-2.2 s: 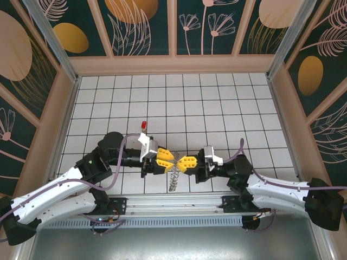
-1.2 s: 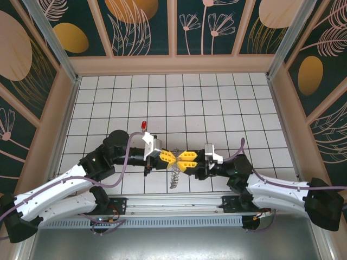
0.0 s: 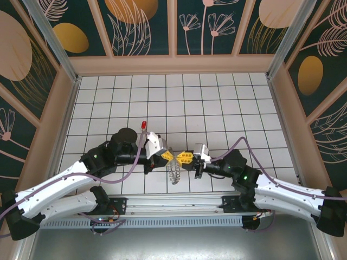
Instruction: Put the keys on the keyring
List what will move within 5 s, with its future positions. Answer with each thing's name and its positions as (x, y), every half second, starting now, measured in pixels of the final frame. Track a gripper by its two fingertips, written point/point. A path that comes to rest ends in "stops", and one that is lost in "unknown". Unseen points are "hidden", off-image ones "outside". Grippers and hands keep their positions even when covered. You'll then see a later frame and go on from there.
large metal keyring with small rings: (173, 166) (174, 167) (174, 168) (174, 169) (174, 169) (176, 168) (172, 162) (155, 149) (144, 143) (127, 143) (122, 145)
robot's left gripper: (173, 158)/(173, 158) (173, 157)/(173, 159) (174, 157)/(175, 160) (175, 159)/(175, 160) (176, 159)/(176, 159) (177, 159)/(177, 159) (171, 154)/(171, 154) (152, 139)/(152, 139) (129, 131)/(129, 131) (120, 135)/(120, 135) (118, 135)/(118, 135)
robot's right gripper: (177, 158)/(177, 158) (177, 159)/(177, 159) (178, 161)/(178, 161) (179, 160)/(179, 160) (179, 160)/(179, 160) (179, 159)/(179, 159) (180, 160)/(185, 145) (175, 128)/(186, 119) (155, 126)/(165, 119) (141, 130)/(149, 123) (139, 131)/(143, 127)

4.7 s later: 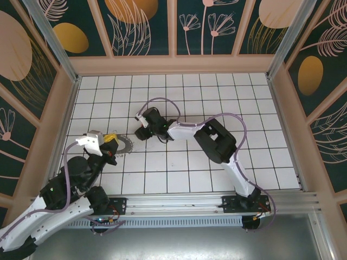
large metal keyring with small rings: (120, 145) (124, 145) (129, 145) (131, 146) (127, 144) (124, 144) (136, 148) (150, 146) (153, 145) (154, 146) (156, 148)
key with red tag: hidden (143, 127) (147, 126) hidden hidden hidden hidden hidden (187, 150) hidden hidden
robot's left gripper: (115, 135)/(115, 135) (118, 135)/(118, 135) (120, 135)/(120, 135) (123, 136)/(123, 136) (120, 137)/(120, 137) (120, 137)/(120, 137) (129, 138)/(129, 138) (148, 136)/(148, 136) (149, 139)/(149, 139) (150, 139)/(150, 139) (154, 138)/(154, 138)
robot's right gripper: (138, 132)/(146, 125) (141, 131)/(143, 129) (162, 136)/(162, 136) (151, 134)/(158, 128) (141, 126)/(147, 122) (152, 129)/(155, 127) (174, 143)/(177, 141) (184, 148)/(189, 146) (183, 156)/(186, 154) (181, 155)/(184, 154) (185, 154)/(189, 153)

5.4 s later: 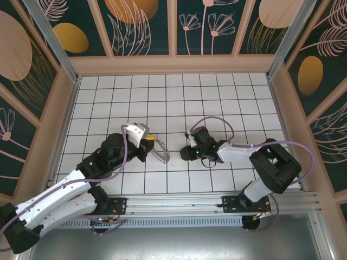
large metal keyring with small rings: (158, 148) (157, 145) (156, 145) (157, 145) (156, 145) (156, 146) (157, 147) (158, 147) (158, 147) (166, 154) (173, 160)
key with red tag: hidden hidden (184, 146) (184, 146) hidden hidden (180, 144) (179, 144) (181, 149) (183, 154) (183, 157)
robot's left gripper: (155, 138)/(155, 138) (154, 137)/(154, 137) (154, 137)/(154, 137) (154, 137)/(154, 137) (154, 137)/(154, 137) (154, 137)/(154, 137) (154, 137)/(154, 137) (154, 137)/(154, 137) (154, 137)/(154, 137) (164, 142)/(164, 142) (172, 147)/(172, 147)
robot's right gripper: (182, 154)/(188, 152) (182, 152)/(187, 150) (186, 150)/(187, 150) (186, 149)/(190, 148) (182, 149)/(186, 148) (181, 148)/(184, 147) (180, 148)/(183, 147) (180, 148)/(181, 148) (183, 147)/(183, 147) (189, 147)/(189, 147) (186, 157)/(186, 157)

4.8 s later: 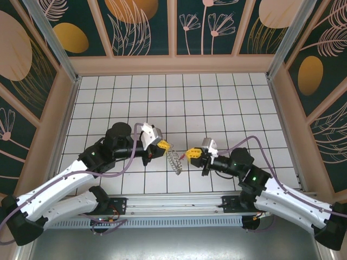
large metal keyring with small rings: (173, 159) (173, 161) (172, 163) stops
key with red tag: (183, 157) (181, 158) (178, 160) (176, 161) (177, 157) stops
robot's left gripper: (169, 147)/(169, 147) (173, 153)/(173, 153) (170, 157)/(170, 157) stops
robot's right gripper: (186, 153)/(186, 153) (186, 159)/(186, 159) (179, 162)/(179, 162) (176, 160)/(176, 160) (178, 155)/(178, 155) (177, 155)/(177, 155) (176, 156)/(176, 156) stops

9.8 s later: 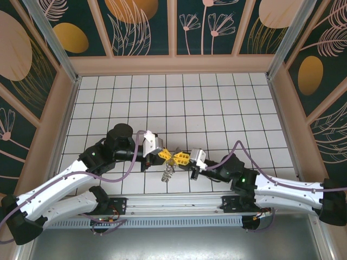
robot's right gripper: (174, 157)/(174, 157) (173, 153)/(173, 153) (173, 157)/(174, 156) (176, 159)/(178, 153) (179, 157)/(183, 148) (184, 154)/(189, 145) (177, 158)/(181, 149) (175, 159)/(179, 150) (177, 163)/(179, 155) (178, 163)/(179, 159) (179, 167)/(181, 158)

